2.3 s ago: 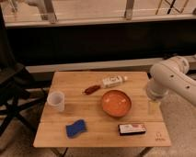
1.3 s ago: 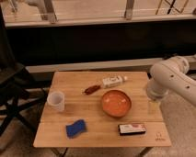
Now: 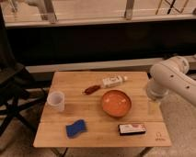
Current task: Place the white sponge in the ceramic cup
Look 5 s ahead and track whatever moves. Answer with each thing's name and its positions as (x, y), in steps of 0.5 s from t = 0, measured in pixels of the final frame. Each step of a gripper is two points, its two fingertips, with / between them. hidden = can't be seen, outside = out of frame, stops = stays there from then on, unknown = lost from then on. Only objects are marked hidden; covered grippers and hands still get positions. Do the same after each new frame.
robot's right gripper: (151, 114)/(144, 92) (138, 116)/(130, 94) (134, 117)/(124, 95) (129, 117)/(119, 96) (123, 118)/(111, 98) (120, 118)/(107, 99) (115, 121)/(100, 103) (111, 123)/(95, 106) (106, 126)/(89, 110) (101, 127)/(84, 113) (99, 130)/(81, 117)

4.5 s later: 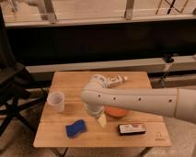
robot's right gripper: (101, 127)/(84, 113) (99, 130)/(81, 117) (96, 131)/(78, 120) (93, 133)/(75, 123) (92, 133)/(73, 124) (90, 134)/(71, 125) (89, 134)/(70, 125) (87, 134)/(68, 125) (85, 134)/(67, 126) stops

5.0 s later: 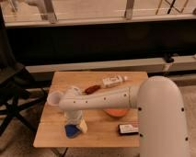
blue sponge: (75, 129) (74, 128) (74, 129) (76, 127) (78, 122) (80, 117) (80, 113) (78, 107) (77, 102) (75, 100) (73, 98)
robot's right gripper: (84, 133)/(66, 125) (82, 132)/(68, 126) (78, 130)/(73, 128) (78, 127)/(77, 126) (80, 122)/(79, 121) (82, 117)/(81, 117) (82, 112)/(80, 112) (79, 107)/(78, 106) (79, 104)/(78, 104) (77, 101)/(76, 100) (74, 99)/(73, 99)

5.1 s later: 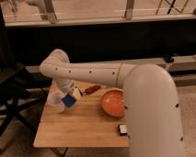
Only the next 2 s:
blue sponge: (73, 97) (68, 96) (63, 96) (62, 96) (62, 97)
robot's right gripper: (74, 99)/(73, 98) (69, 98)/(68, 97) (65, 97)/(64, 96) (65, 97)/(64, 97) (64, 98)/(62, 97)

